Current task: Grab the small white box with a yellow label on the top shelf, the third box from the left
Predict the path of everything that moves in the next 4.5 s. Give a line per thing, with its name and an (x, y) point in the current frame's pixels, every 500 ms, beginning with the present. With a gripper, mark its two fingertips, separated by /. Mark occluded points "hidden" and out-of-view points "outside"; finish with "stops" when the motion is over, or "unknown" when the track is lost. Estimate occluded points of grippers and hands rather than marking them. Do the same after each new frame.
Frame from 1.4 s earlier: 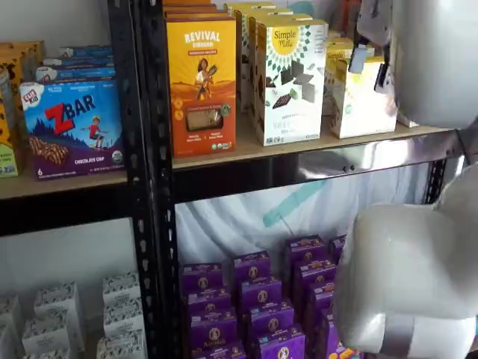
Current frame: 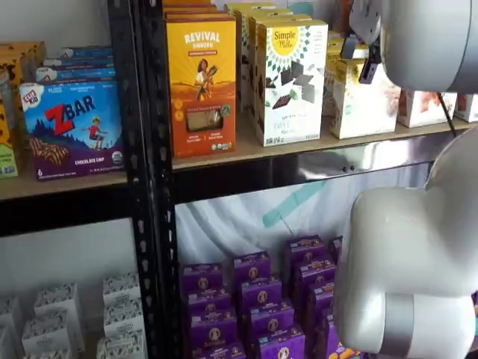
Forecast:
small white and yellow box: (364, 98) (364, 98) (364, 98) (365, 98) (367, 99) (369, 99) (370, 99) (370, 112) (369, 126) (368, 136)
robot gripper: (346, 59)/(365, 83) (351, 64)/(372, 88) (352, 66)/(371, 90) (354, 69)/(369, 89) (356, 72)/(367, 88) (358, 71)/(369, 87) (360, 70)/(371, 86) (360, 80)/(371, 98) (357, 93)/(369, 112) (355, 102)/(367, 123)

